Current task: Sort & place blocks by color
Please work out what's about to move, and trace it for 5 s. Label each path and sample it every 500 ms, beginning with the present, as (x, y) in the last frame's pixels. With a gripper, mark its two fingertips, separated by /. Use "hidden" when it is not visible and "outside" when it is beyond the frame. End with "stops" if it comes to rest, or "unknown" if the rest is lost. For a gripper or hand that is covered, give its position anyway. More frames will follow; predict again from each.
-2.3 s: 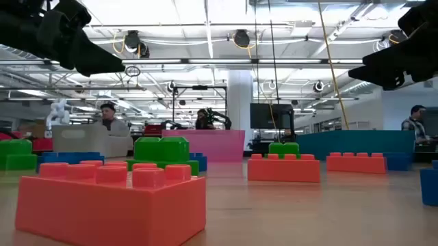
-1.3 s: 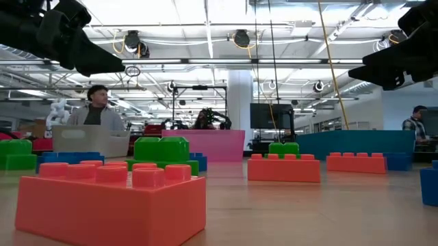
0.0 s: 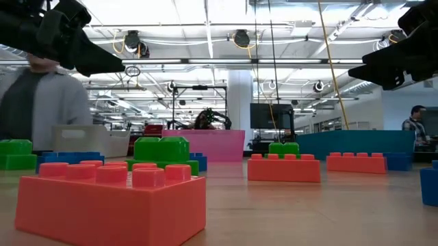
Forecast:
robot's left gripper: (126, 68)/(123, 63) (128, 62)/(125, 55) (130, 51)/(128, 39) (130, 49)/(127, 39) (129, 37)/(123, 24) (132, 47)/(128, 36) (137, 53)/(135, 44) (140, 62)/(139, 53) (139, 64)/(139, 55) (138, 68)/(138, 59) (138, 68)/(137, 59)
robot's right gripper: (367, 71)/(354, 79) (366, 46)/(352, 62) (365, 42)/(353, 67) (364, 42)/(353, 67) (360, 47)/(351, 68) (353, 21)/(346, 39) (328, 35)/(326, 38) (319, 71)/(318, 77) (357, 115)/(358, 117) (386, 138)/(386, 137) (391, 150)/(391, 147)

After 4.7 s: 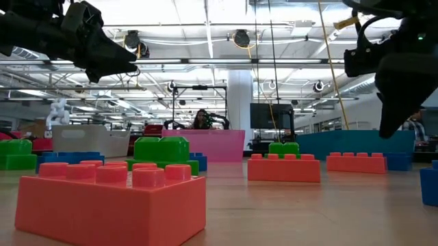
blue toy block: (391, 161) (391, 161) (391, 161) (365, 137) (338, 113) (336, 109) (349, 118) hidden hidden hidden hidden
robot's right gripper: (384, 137)/(384, 136) (391, 160)/(391, 156) (400, 174)/(400, 168) (399, 171)/(397, 168) (335, 109)/(336, 108) (347, 111)/(351, 108) (358, 122)/(364, 119) (354, 123)/(363, 119) (345, 121)/(356, 117) (320, 100)/(329, 101) (283, 84)/(285, 91)

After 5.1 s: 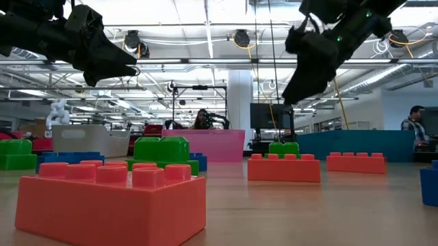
green toy block: (283, 156) (282, 155) (280, 155) (279, 156) (268, 125) (230, 73) (208, 94) (206, 115) hidden hidden hidden
robot's left gripper: (137, 72)/(138, 62) (137, 72)/(138, 63) (137, 72)/(138, 63) (137, 73)/(137, 63) (137, 73)/(137, 63) (137, 73)/(137, 63) (136, 75)/(136, 66) (135, 78)/(136, 69) stops
robot's right gripper: (282, 97)/(284, 103) (283, 135)/(287, 136) (286, 155)/(291, 151) (287, 166)/(289, 163) (279, 139)/(281, 138) (230, 69)/(233, 70) (209, 96)/(213, 97) (212, 124)/(216, 124) (210, 124)/(216, 123) (208, 104)/(217, 104) (234, 68)/(239, 70)

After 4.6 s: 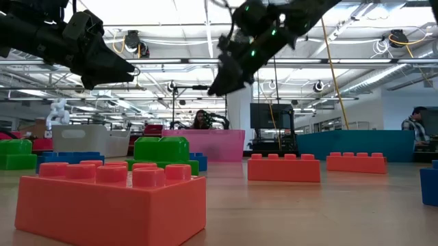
robot's left gripper: (135, 79)/(135, 70) (135, 80)/(135, 71) (136, 76)/(136, 66) (137, 63)/(136, 52) (129, 71)/(130, 64) (69, 103)/(58, 99) (92, 113)/(78, 103) (158, 75)/(137, 46) (199, 86)/(188, 72) (244, 80)/(240, 65) (264, 118)/(267, 108)
robot's right gripper: (209, 91)/(217, 92) (241, 67)/(246, 70) (243, 84)/(245, 90) (248, 86)/(248, 90) (251, 97)/(252, 97) (268, 123)/(266, 119) (270, 90)/(269, 91) (285, 77)/(286, 80) (290, 61)/(292, 66) (298, 46)/(300, 54) (301, 51)/(303, 58)

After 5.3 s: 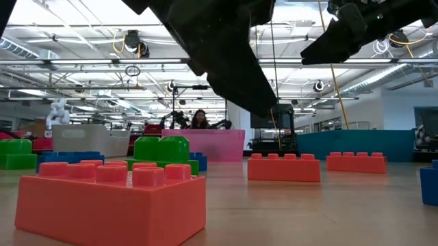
red toy block: (284, 169) (284, 169) (283, 161) (236, 86) (170, 67) (126, 99) hidden hidden hidden hidden hidden
robot's left gripper: (267, 120)/(271, 111) (269, 156)/(277, 160) (272, 171)/(276, 175) (236, 85)/(240, 85) (162, 70)/(168, 71) (111, 108)/(117, 111) (91, 124)/(104, 131) (129, 108)/(141, 109) (190, 66)/(196, 62) (206, 44)/(208, 37) (231, 54)/(234, 48)

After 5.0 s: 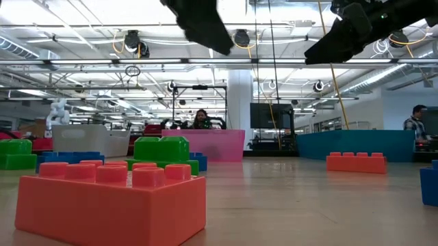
blue toy block: (186, 162) (186, 162) (186, 162) (186, 162) (186, 162) (186, 162) (186, 162) (186, 162) (186, 162) (218, 118) (302, 77)
robot's left gripper: (231, 54)/(234, 48) (210, 83)/(214, 83) (223, 89)/(226, 88) (206, 70)/(209, 65) (191, 72)/(194, 64) (172, 62)/(173, 56) (171, 59)/(172, 52) (172, 71)/(174, 66) stops
robot's right gripper: (306, 52)/(307, 59) (304, 54)/(304, 62) (290, 73)/(288, 79) (276, 59)/(273, 69) (236, 69)/(237, 77) (198, 95)/(207, 101) (180, 142)/(192, 142) (179, 161)/(192, 159) (196, 167)/(202, 161) (232, 116)/(234, 111) (311, 75)/(315, 72)

